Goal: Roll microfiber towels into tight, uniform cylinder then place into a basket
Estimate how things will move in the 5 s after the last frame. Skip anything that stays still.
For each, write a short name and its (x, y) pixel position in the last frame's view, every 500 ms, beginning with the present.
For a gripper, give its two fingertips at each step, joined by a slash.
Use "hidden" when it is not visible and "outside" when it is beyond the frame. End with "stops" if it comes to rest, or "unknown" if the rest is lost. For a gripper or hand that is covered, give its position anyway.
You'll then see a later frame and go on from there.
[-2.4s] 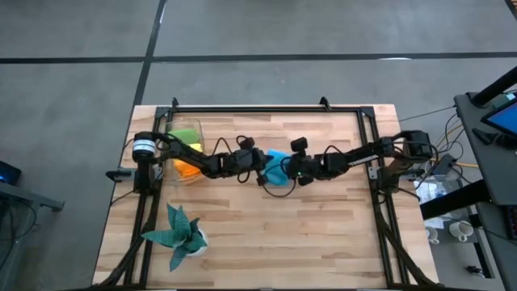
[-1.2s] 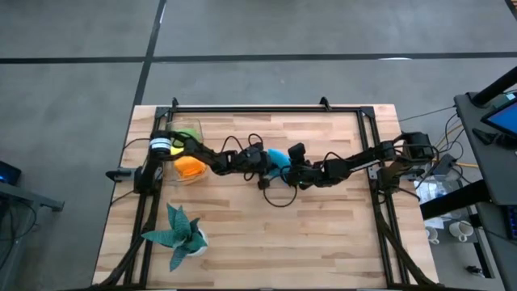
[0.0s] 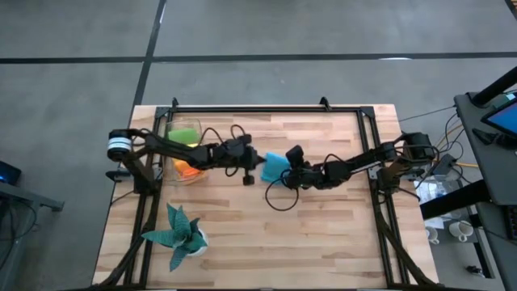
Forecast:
blue microfiber towel: (276, 167) (276, 169) (276, 171) (280, 172) (282, 168) (282, 159) (282, 151) stops
robot's left gripper: (267, 164)/(267, 164) (269, 142)/(269, 142) (278, 151)/(278, 151) (276, 160)/(276, 160) (278, 159)/(278, 159) (273, 148)/(273, 148) (271, 136)/(271, 136) (274, 154)/(274, 154) (275, 152)/(275, 152) stops
robot's right gripper: (289, 160)/(289, 160) (288, 162)/(288, 162) (287, 161)/(287, 161) (288, 159)/(288, 159) (289, 155)/(289, 155) (287, 145)/(287, 145) (292, 136)/(292, 136) (293, 136)/(293, 136) (291, 139)/(291, 139) (287, 145)/(287, 145) (289, 152)/(289, 152)

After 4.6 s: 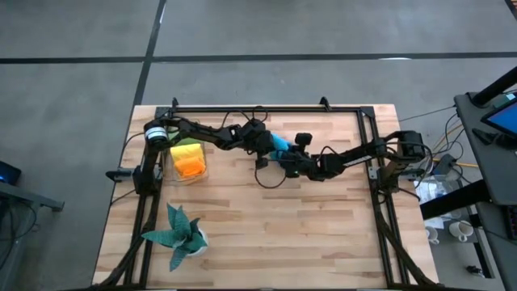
blue microfiber towel: (280, 148) (280, 149) (280, 150) (279, 152) (279, 152) (278, 154) (279, 157) (280, 159) (281, 161) (282, 164) (284, 166)
robot's left gripper: (275, 149)/(275, 149) (274, 149)/(274, 149) (268, 149)/(268, 149) (273, 133)/(273, 133) (281, 131)/(281, 131) (274, 142)/(274, 142) (274, 156)/(274, 156) (274, 165)/(274, 165) (275, 165)/(275, 165) (278, 166)/(278, 166) (276, 162)/(276, 162)
robot's right gripper: (287, 146)/(287, 146) (289, 153)/(289, 153) (290, 153)/(290, 153) (289, 154)/(289, 154) (288, 156)/(288, 156) (289, 155)/(289, 155) (289, 155)/(289, 155) (289, 156)/(289, 154) (293, 150)/(293, 142) (285, 155)/(285, 155) (286, 165)/(286, 165)

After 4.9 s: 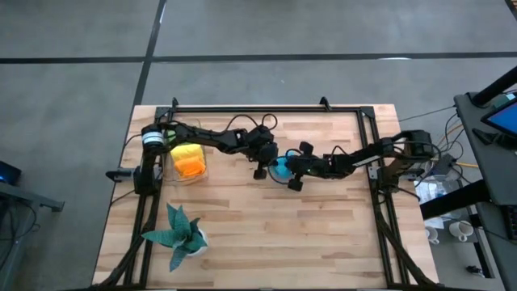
robot's left gripper: (279, 165)/(279, 165) (266, 152)/(266, 152) (248, 155)/(248, 155) stops
robot's right gripper: (284, 163)/(285, 163) (286, 165)/(286, 165) (280, 158)/(280, 158) (276, 169)/(276, 169) (276, 169)/(276, 169) (280, 163)/(280, 163) (284, 162)/(284, 162) (283, 164)/(283, 164) (276, 163)/(276, 163) (278, 164)/(278, 164) (276, 154)/(276, 154)

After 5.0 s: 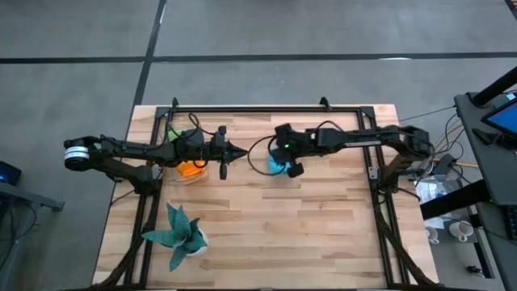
blue microfiber towel: (280, 162) (280, 161) (281, 161) (282, 161) (286, 161) (287, 153) (264, 127) (221, 112) (199, 118) (194, 126) (189, 135)
robot's left gripper: (248, 153)/(248, 153) (257, 154)/(258, 159) (265, 156)/(260, 164) (276, 158)/(270, 165) (282, 163)/(276, 169) (284, 158)/(283, 159) (270, 137)/(270, 137) (213, 109)/(213, 110) (192, 130)/(192, 130) (184, 138)/(184, 138) (186, 144)/(186, 147)
robot's right gripper: (276, 154)/(276, 154) (300, 151)/(300, 151) (307, 156)/(307, 156) (305, 155)/(305, 155) (305, 155)/(305, 155) (304, 155)/(304, 155) (304, 156)/(304, 156) (298, 158)/(298, 158) (296, 162)/(296, 162) stops

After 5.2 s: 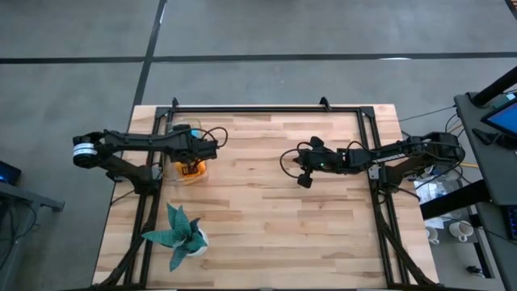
blue microfiber towel: (187, 138) (185, 140) (182, 141) (182, 141) (194, 134) (205, 129) (215, 124) (223, 120) stops
clear plastic basket: (186, 152) (186, 152) (186, 152) (186, 152) (194, 145) (204, 140) (215, 136) (224, 133) (224, 133) (222, 132) (220, 131)
orange rolled towel: (190, 167) (190, 167) (190, 167) (190, 167) (198, 161) (210, 154) (221, 148) (230, 143) (230, 143) (227, 143) (224, 143)
yellow rolled towel: (187, 154) (187, 154) (187, 154) (188, 153) (198, 147) (209, 141) (219, 135) (227, 131) hidden hidden (223, 131)
robot's left gripper: (187, 145)/(188, 150) (188, 136)/(190, 146) (195, 125)/(196, 126) (197, 124)/(197, 124) (209, 119)/(209, 119) (228, 111)/(228, 111) (232, 92)/(232, 92) (229, 114)/(229, 114) (255, 134)/(255, 134) (255, 141)/(255, 141) (248, 139)/(248, 139)

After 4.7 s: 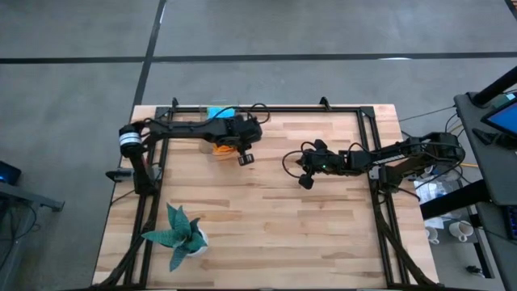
robot's left gripper: (249, 142)/(249, 142) (247, 132)/(247, 132) (218, 152)/(218, 152) (206, 166)/(206, 166) (210, 175)/(210, 175) stops
robot's right gripper: (296, 162)/(296, 162) (296, 162)/(296, 162) (296, 163)/(296, 163) (296, 163)/(296, 163) (300, 177)/(300, 177) (315, 173)/(315, 173) (327, 170)/(327, 170) (324, 176)/(324, 176) stops

